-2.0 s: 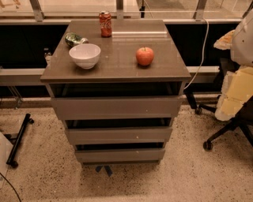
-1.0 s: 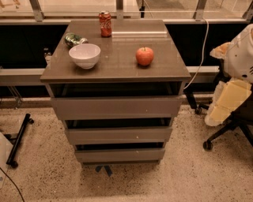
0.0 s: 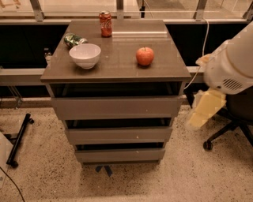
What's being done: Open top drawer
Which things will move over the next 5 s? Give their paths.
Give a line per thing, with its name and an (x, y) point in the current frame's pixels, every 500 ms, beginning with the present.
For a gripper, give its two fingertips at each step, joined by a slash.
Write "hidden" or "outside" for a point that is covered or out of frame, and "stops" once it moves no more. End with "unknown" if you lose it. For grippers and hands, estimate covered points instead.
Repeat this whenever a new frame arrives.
robot gripper: (197, 63)/(190, 127) (182, 71)/(172, 130) (174, 79)/(161, 130) (170, 84)/(155, 130) (169, 84)/(152, 129) (168, 85)/(149, 127) (167, 85)/(147, 127) (166, 84)/(149, 127) (164, 87)/(149, 127) (163, 91)/(149, 127) (162, 94)/(149, 123)

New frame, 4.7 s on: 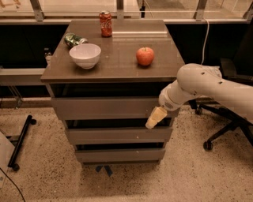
gray top drawer: (117, 101) (117, 101) (117, 103) (117, 106) (117, 106) (117, 106) (117, 106) (117, 107) (116, 109) stops
robot gripper: (162, 92)/(148, 127) (162, 95)/(149, 122) (161, 99)/(153, 117) (161, 102)/(156, 114) (161, 102)/(156, 114) (162, 100)/(153, 123) (164, 99)/(153, 128) (164, 101)/(155, 128) (161, 107)/(157, 123) (161, 110)/(158, 122) (163, 106)/(156, 128)

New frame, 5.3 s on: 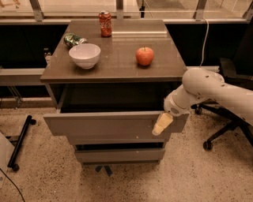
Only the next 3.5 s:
gray top drawer: (116, 111) (116, 111) (116, 113) (116, 115) (116, 117) (116, 118) stops
robot gripper: (165, 101)/(155, 133) (163, 103)/(155, 132) (158, 110)/(154, 131) (154, 117)/(153, 131) (154, 119)/(153, 133) (153, 121)/(153, 136) (153, 121)/(153, 137) (159, 114)/(153, 152)

